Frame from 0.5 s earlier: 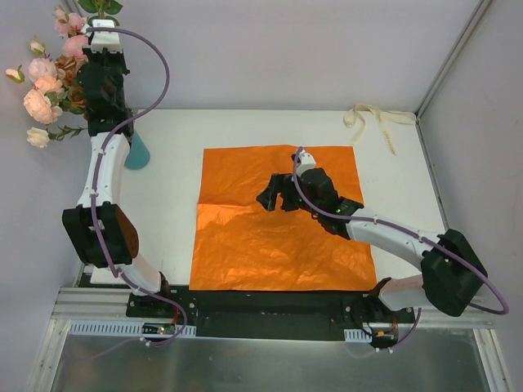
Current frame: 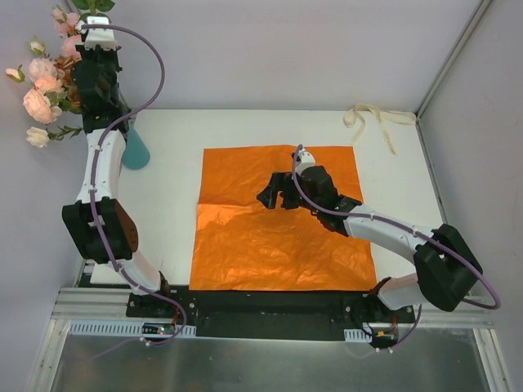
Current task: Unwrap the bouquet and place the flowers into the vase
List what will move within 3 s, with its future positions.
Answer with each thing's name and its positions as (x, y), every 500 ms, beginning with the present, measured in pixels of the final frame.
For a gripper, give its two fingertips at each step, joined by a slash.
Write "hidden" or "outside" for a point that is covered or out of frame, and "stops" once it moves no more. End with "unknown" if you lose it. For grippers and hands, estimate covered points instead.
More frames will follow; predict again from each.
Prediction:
cream rose stem with green leaves: (99, 24) (99, 33) (98, 46) (115, 65) stops
robot's left gripper: (95, 35)/(98, 35) (104, 53)/(107, 53) (100, 76)/(108, 76) (86, 88)/(116, 84) (115, 100)/(148, 94) (202, 160)/(226, 159) (209, 184)/(231, 185)
robot's right gripper: (258, 196)/(280, 194) (258, 195)/(279, 192) (258, 194)/(279, 192) (259, 191)/(280, 190) (268, 194)/(291, 197) (301, 182)/(328, 189) (313, 192)/(340, 199)

